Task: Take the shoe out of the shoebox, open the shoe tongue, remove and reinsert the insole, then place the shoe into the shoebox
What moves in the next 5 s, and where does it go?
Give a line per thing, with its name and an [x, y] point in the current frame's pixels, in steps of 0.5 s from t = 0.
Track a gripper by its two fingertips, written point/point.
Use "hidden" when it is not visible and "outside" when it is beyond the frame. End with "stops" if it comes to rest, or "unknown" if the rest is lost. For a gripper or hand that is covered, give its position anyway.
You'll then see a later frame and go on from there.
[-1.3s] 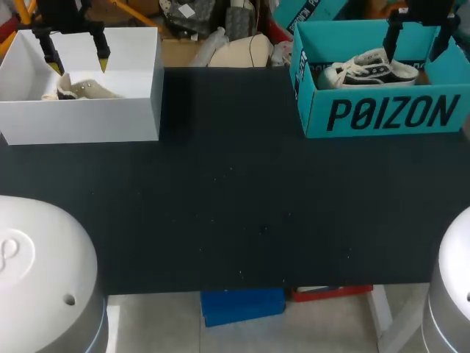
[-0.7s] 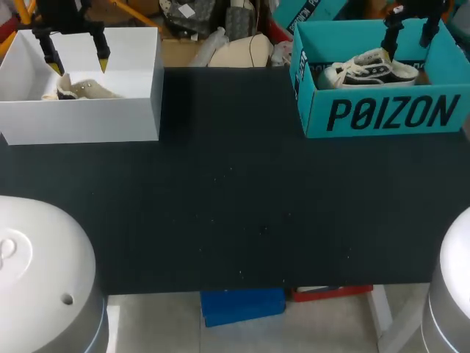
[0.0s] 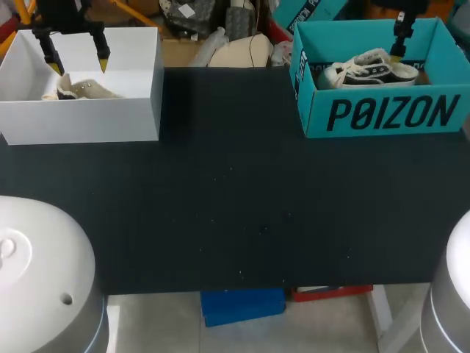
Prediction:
black and white canvas sneaker: [369, 74] [369, 74] [369, 74] [369, 74] [369, 74] [369, 74] [377, 66] [386, 54] [386, 31] [312, 32] [247, 84]
robot's right gripper: [393, 58]/[401, 34] [380, 57]/[376, 47] [387, 62]/[382, 54] [381, 71]/[378, 64] [380, 79]/[378, 72] [377, 86]/[375, 80] [378, 77]/[378, 77] [397, 53]/[397, 53] [390, 31]/[390, 31] [317, 33]/[317, 33] [251, 90]/[251, 89]

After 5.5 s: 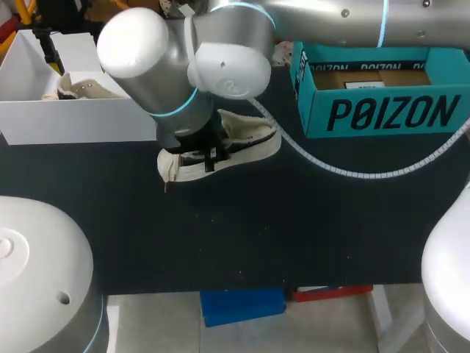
black and white canvas sneaker: [219, 148] [220, 176] [221, 183] stops
robot's right gripper: [226, 158]/[226, 157] [226, 187]/[226, 187] [232, 201]/[233, 195] [236, 178]/[234, 144] [264, 156]/[256, 120] [282, 152]/[272, 116] [284, 152]/[274, 116] [284, 158]/[280, 122] [282, 172]/[281, 139] [277, 185]/[275, 154] [273, 189]/[269, 159]

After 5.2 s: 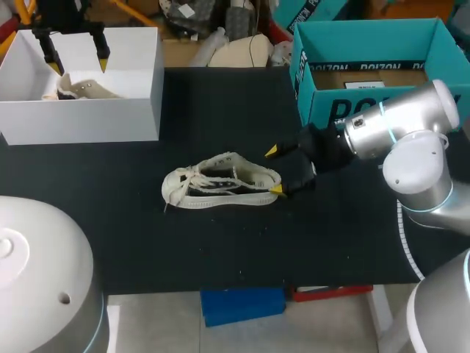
robot's left gripper: [60, 61]/[98, 61] [60, 61]/[98, 61] [60, 61]/[98, 61] [60, 61]/[98, 61] [93, 53]/[127, 62] [121, 64]/[145, 88] [129, 63]/[144, 96] [152, 75]/[163, 111] [153, 90]/[170, 123] [167, 96]/[195, 122] [173, 110]/[207, 129]
robot's right gripper: [270, 191]/[267, 161] [263, 197]/[261, 168] [261, 201]/[259, 173] stops

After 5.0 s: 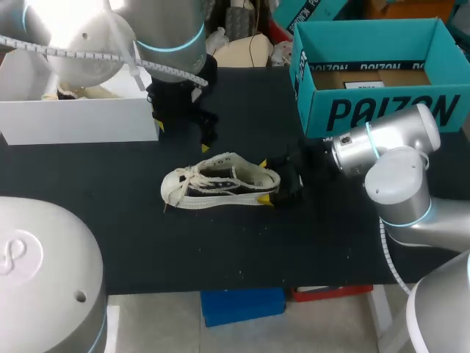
robot's left gripper: [173, 110]/[207, 129] [187, 129]/[226, 142] [197, 138]/[234, 151] [210, 148]/[245, 161] [206, 150]/[237, 164] [211, 152]/[231, 163] [215, 158]/[220, 161] [221, 153]/[222, 153] [195, 147]/[196, 147] [152, 145]/[175, 156] [138, 153]/[172, 167]

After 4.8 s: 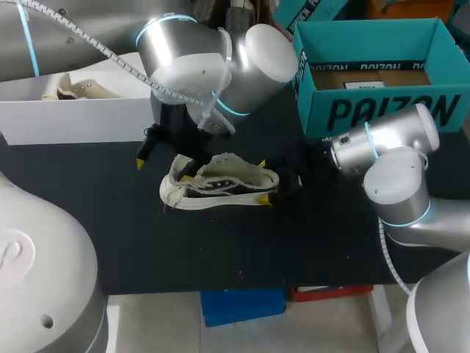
robot's left gripper: [140, 149]/[174, 163] [140, 155]/[174, 168] [168, 131]/[194, 142] [206, 126]/[206, 126] [207, 126]/[207, 126] [219, 131]/[219, 131] [234, 143]/[234, 143] [242, 151]/[242, 151] [243, 150]/[243, 150] [245, 162]/[245, 162] [248, 179]/[248, 179]

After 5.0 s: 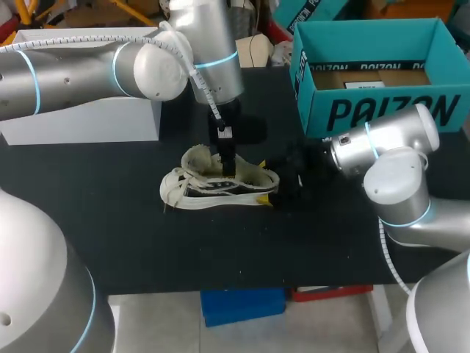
robot's left gripper: [248, 179]/[248, 179] [251, 189]/[251, 189] [250, 193]/[250, 193] [251, 189]/[251, 196] [247, 192]/[248, 199] [240, 191]/[240, 200] [235, 185]/[237, 192] [231, 183]/[232, 187] [232, 183]/[232, 186] [230, 174]/[231, 176] [236, 176]/[236, 177]

